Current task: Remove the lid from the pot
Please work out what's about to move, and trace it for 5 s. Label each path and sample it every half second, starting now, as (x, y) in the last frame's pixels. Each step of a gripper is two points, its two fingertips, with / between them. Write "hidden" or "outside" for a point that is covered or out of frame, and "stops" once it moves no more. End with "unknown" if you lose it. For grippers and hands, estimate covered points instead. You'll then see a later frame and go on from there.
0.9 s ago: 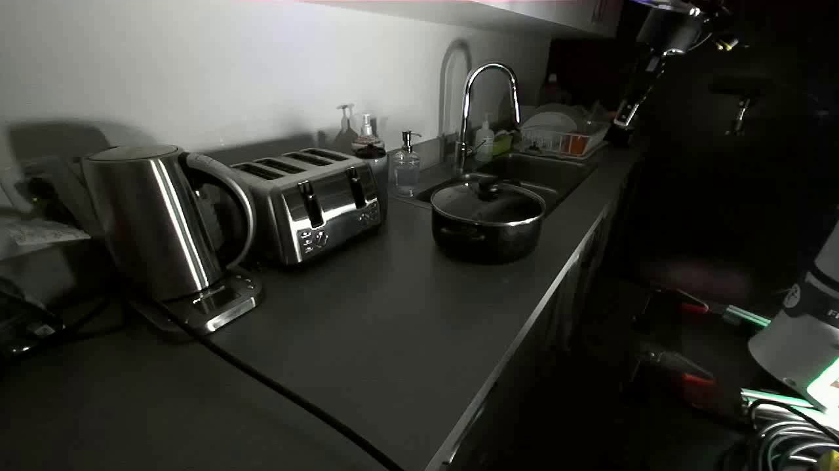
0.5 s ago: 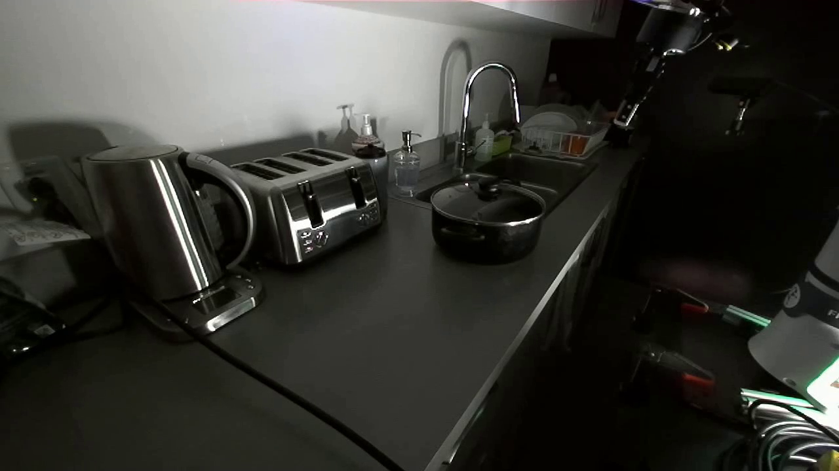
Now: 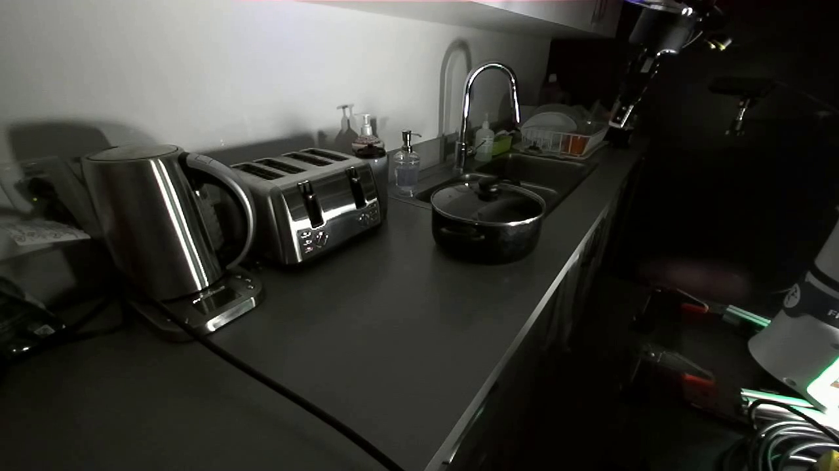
glass pot lid: (488, 200) (488, 200) (488, 200) (488, 200) (488, 200) (488, 200) (488, 200) (487, 194) (486, 168) (506, 146) (546, 142)
robot gripper: (613, 127)/(620, 122) (575, 132)/(582, 126) (538, 143)/(546, 135) (505, 162)/(513, 153) (492, 179)/(499, 169) (486, 192)/(492, 182) (486, 192)/(490, 187) (484, 184)/(488, 179) (487, 156)/(492, 151) (509, 133)/(515, 129) (549, 130)/(556, 128)

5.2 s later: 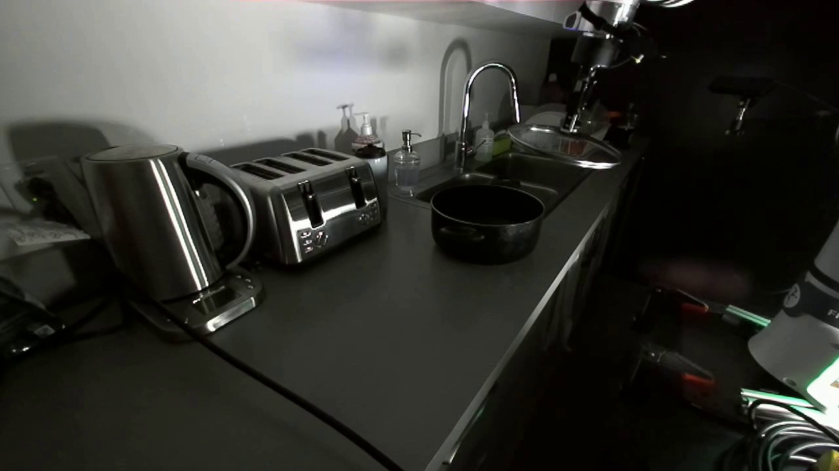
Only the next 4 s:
glass pot lid: (564, 144) (592, 160) (585, 177) (574, 189) (564, 200) (560, 207) (562, 211) stops
robot gripper: (566, 132)/(574, 130) (591, 148)/(600, 147) (582, 166)/(593, 166) (571, 178)/(582, 178) (559, 189)/(572, 189) (555, 197)/(568, 197) (557, 201)/(571, 201) stops

